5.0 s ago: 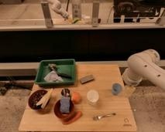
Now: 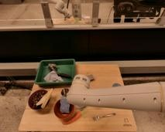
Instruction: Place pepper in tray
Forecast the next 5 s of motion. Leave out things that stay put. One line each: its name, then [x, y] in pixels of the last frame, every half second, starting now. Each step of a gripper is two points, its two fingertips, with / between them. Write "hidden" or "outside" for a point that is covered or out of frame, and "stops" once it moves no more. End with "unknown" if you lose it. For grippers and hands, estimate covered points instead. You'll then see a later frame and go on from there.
robot's right gripper: [86, 115]/[76, 97] [82, 118]/[73, 99] [80, 119]/[72, 99] [79, 118]/[72, 99] [76, 118]/[71, 98] [75, 117]/[70, 97] [74, 116]/[70, 96] [72, 115]/[69, 95] [70, 114]/[68, 94] [68, 113]/[67, 92] [78, 115]/[75, 94]

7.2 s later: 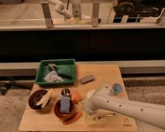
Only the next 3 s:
robot's right gripper: [86, 122]/[79, 103] [86, 128]/[78, 109] [83, 130]/[76, 110] [82, 128]/[76, 108] [82, 128]/[77, 108] stops

